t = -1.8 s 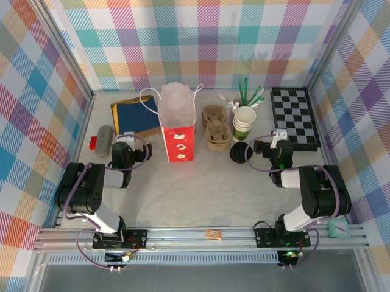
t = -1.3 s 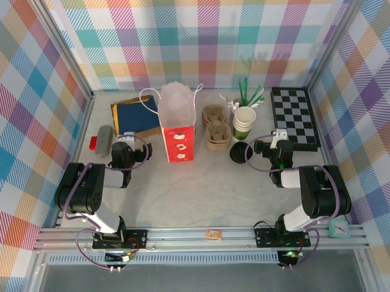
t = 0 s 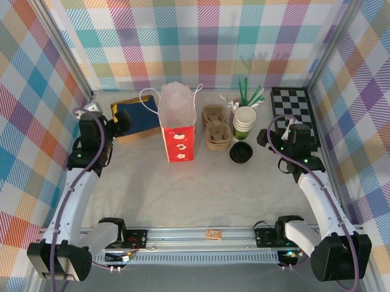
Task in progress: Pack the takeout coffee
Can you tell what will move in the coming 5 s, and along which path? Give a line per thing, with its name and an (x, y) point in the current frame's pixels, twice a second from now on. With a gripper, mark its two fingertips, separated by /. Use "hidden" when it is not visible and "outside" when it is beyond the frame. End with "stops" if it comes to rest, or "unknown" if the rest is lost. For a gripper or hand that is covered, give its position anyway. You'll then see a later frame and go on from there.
red paper bag: (178, 123) (178, 123) (178, 123) (178, 123) (178, 123) (178, 123) (178, 123) (178, 122) (178, 120) (177, 113) (177, 114)
robot's left gripper: (100, 126)/(122, 115) (127, 120)/(148, 114) (144, 123)/(161, 119) (150, 118)/(163, 114) (134, 115)/(156, 109) (149, 160)/(165, 162) (189, 182)/(203, 186) (190, 173)/(203, 176) (189, 161)/(201, 164) (188, 154)/(201, 157) (191, 159)/(205, 163)
robot's right gripper: (262, 134)/(282, 142) (258, 131)/(279, 136) (248, 125)/(269, 125) (245, 125)/(264, 123) (239, 125)/(255, 121) (252, 116)/(268, 117) (250, 116)/(261, 118) (250, 117)/(259, 118) (252, 118)/(255, 119) (253, 120)/(255, 120) (255, 120)/(258, 120)

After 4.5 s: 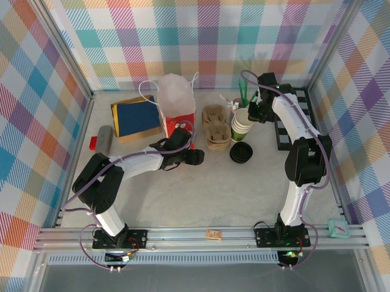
green paper cup: (244, 120) (246, 121) (247, 123) (247, 123) (249, 117) (252, 110) (248, 116) (222, 168) (210, 178) stops
stack of green paper cups: (241, 127) (246, 128) (246, 130) (246, 129) (249, 129) (253, 130) stops
robot's left gripper: (188, 154)/(201, 156) (191, 159)/(205, 163) (189, 158)/(203, 161) (188, 158)/(202, 162) (186, 156)/(200, 160) (183, 152)/(198, 156) (178, 148)/(193, 152) (172, 175)/(185, 179) (169, 177)/(182, 179) (168, 177)/(181, 179) (167, 174)/(180, 176)
robot's right gripper: (253, 120)/(255, 120) (255, 120)/(258, 120) (256, 120)/(259, 120) (258, 120)/(258, 120) (261, 113)/(261, 113) (265, 106)/(265, 106) (264, 108)/(264, 108) (234, 164)/(235, 164) (220, 170)/(221, 170) (219, 171)/(222, 170) (226, 159)/(237, 157)

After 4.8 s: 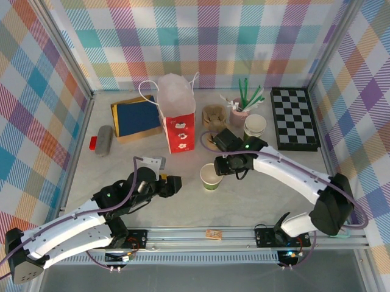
robot's right gripper: (220, 169)/(229, 167) (236, 152)/(248, 148) (235, 156)/(244, 151) (233, 157)/(241, 151) (235, 157)/(241, 153) (234, 158)/(241, 153) (235, 158)/(240, 154) (235, 158)/(240, 154) (235, 158)/(239, 155) (236, 158)/(239, 156) (237, 155)/(238, 154)

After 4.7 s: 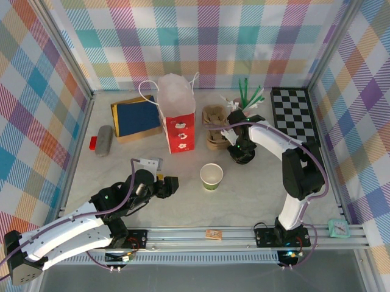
black cup lid: (243, 153) (237, 141) (232, 128) (214, 118) (210, 116) (211, 117) (208, 117) (208, 119) stops
robot's left gripper: (163, 176)/(177, 178) (163, 176)/(176, 179) (169, 165)/(180, 168) (186, 151)/(193, 154) (193, 132)/(192, 137) (196, 126)/(193, 130) (196, 126)/(191, 130) (197, 125)/(192, 129) (195, 124)/(190, 128) stops
robot's right gripper: (236, 158)/(239, 157) (236, 153)/(238, 152) (224, 135)/(225, 134) (214, 122)/(213, 121) (218, 124)/(215, 122) (223, 130)/(220, 127) (220, 129)/(217, 127) (219, 130)/(216, 128) (219, 130)/(216, 128) (223, 134)/(220, 131) (221, 135)/(217, 132)

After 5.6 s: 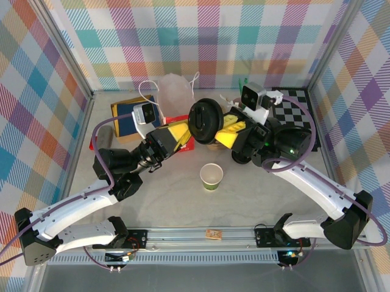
black cup lid: (206, 121) (205, 121) (203, 120) (204, 122) (209, 127) (214, 131) (212, 160) (210, 170) stops
robot's left gripper: (193, 123)/(188, 126) (192, 122)/(186, 125) (192, 124)/(187, 125) (183, 124)/(181, 125) (192, 125)/(190, 126) (198, 134)/(198, 134) (201, 161)/(202, 161) (198, 170)/(198, 169) stops
robot's right gripper: (218, 135)/(215, 132) (217, 134)/(214, 132) (217, 135)/(214, 132) (217, 138)/(212, 132) (219, 143)/(212, 129) (250, 137)/(256, 128) (247, 144)/(256, 138) (244, 146)/(253, 141) (245, 145)/(253, 140) (243, 147)/(252, 142) (242, 148)/(251, 142)

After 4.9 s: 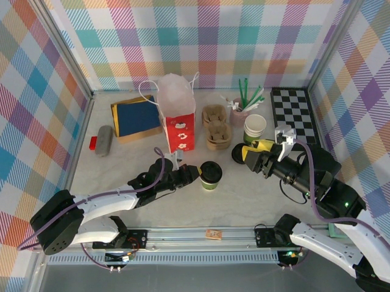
robot's left gripper: (199, 171)/(200, 170) (199, 171)/(200, 170) (194, 173)/(198, 171) (191, 166)/(199, 164) (191, 170)/(201, 168) (193, 170)/(202, 168) (194, 169)/(203, 168) (196, 169)/(204, 168) (199, 169)/(204, 168) stops
robot's right gripper: (242, 147)/(251, 142) (242, 147)/(251, 142) (241, 148)/(249, 142) (221, 161)/(238, 156) (218, 173)/(233, 174) (215, 172)/(229, 173) (218, 173)/(230, 174) stops

